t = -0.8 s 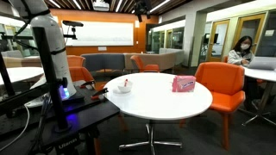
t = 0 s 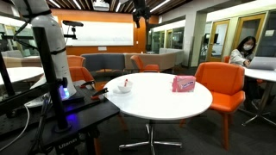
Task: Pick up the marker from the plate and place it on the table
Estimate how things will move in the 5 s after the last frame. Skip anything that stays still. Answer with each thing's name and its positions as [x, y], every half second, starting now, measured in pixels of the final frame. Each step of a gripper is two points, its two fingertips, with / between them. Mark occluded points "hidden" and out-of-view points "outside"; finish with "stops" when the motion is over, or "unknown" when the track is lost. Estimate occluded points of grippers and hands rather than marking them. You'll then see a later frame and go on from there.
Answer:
red and white marker: [125, 84] [125, 84] [125, 84] [125, 84] [125, 84] [125, 84] [125, 84] [126, 81] [127, 77] [128, 73] [131, 76]
gripper: [148, 27]/[139, 28] [140, 55]/[130, 53] [136, 67]/[126, 66] [133, 74]/[122, 75] [129, 79]/[119, 79] [130, 81]/[122, 81] [129, 86]/[123, 85] [127, 87]/[125, 87] [127, 80]/[125, 80] [129, 72]/[127, 72] [132, 78]/[130, 78]

